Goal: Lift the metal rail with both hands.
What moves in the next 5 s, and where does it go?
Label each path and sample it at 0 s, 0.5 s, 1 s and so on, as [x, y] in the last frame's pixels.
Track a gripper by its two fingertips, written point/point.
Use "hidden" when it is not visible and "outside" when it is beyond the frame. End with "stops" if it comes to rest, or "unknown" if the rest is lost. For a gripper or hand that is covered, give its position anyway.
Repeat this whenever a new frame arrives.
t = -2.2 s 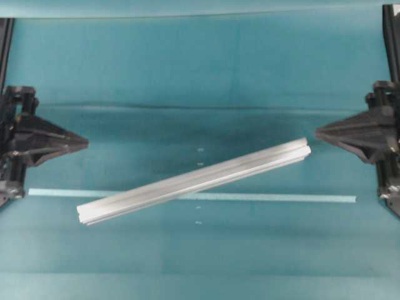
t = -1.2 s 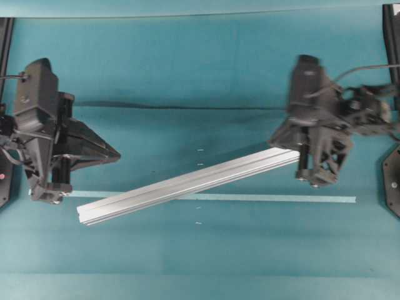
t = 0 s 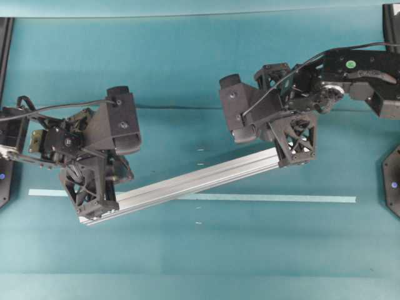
silver metal rail: [194, 181] [194, 181] [194, 181] [194, 181] [194, 181] [194, 181] [194, 181] [193, 180] [193, 178] [189, 167] [185, 155]
robot's left gripper: [138, 171]/[139, 181] [128, 158]/[136, 201] [129, 168]/[137, 210] [131, 179]/[139, 218] [130, 182]/[138, 220] [129, 185]/[137, 222] [133, 198]/[136, 211] [134, 198]/[137, 211] [134, 197]/[137, 210] [123, 186]/[126, 200] [120, 174]/[124, 190]
robot's right gripper: [258, 142]/[255, 131] [264, 163]/[251, 122] [272, 171]/[257, 131] [269, 176]/[254, 138] [267, 179]/[254, 143] [269, 181]/[256, 145] [268, 172]/[261, 155] [268, 172]/[262, 155] [267, 170]/[261, 153] [270, 158]/[263, 139] [280, 134]/[272, 113]

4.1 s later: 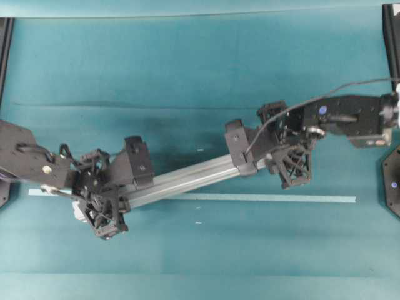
silver metal rail: [193, 178] [188, 165] [184, 152] [182, 129] [192, 119] [196, 113] [198, 119] [199, 129] [202, 152] [201, 165] [198, 174]
robot's left gripper: [133, 195]/[135, 209] [123, 183]/[126, 198] [117, 172]/[121, 188] [104, 152]/[108, 171] [104, 115]/[107, 134] [100, 106]/[103, 124] [103, 108]/[106, 126] [117, 120]/[120, 137] [131, 144]/[133, 159] [131, 156]/[133, 171] [132, 162]/[133, 176]
robot's right gripper: [266, 169]/[260, 151] [272, 154]/[265, 135] [280, 130]/[271, 108] [284, 116]/[277, 91] [299, 127]/[299, 102] [299, 130]/[302, 104] [297, 132]/[300, 107] [289, 145]/[292, 122] [279, 172]/[282, 153] [272, 180]/[274, 161] [266, 193]/[268, 175]

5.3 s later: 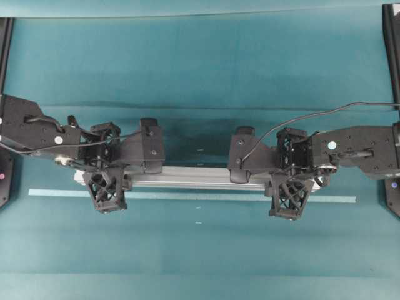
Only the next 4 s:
robot's left gripper: [135, 167]/[136, 180] [134, 174]/[135, 187] [136, 175]/[136, 189] [136, 175]/[136, 188] [137, 175]/[138, 188] [139, 175]/[140, 188] [143, 162]/[146, 196] [144, 158]/[147, 194] [135, 143]/[135, 184]
robot's right gripper: [266, 195]/[267, 178] [267, 198]/[268, 181] [266, 198]/[267, 182] [265, 197]/[266, 180] [265, 196]/[266, 180] [265, 196]/[266, 180] [263, 210]/[265, 172] [256, 207]/[259, 168] [248, 181]/[253, 139]

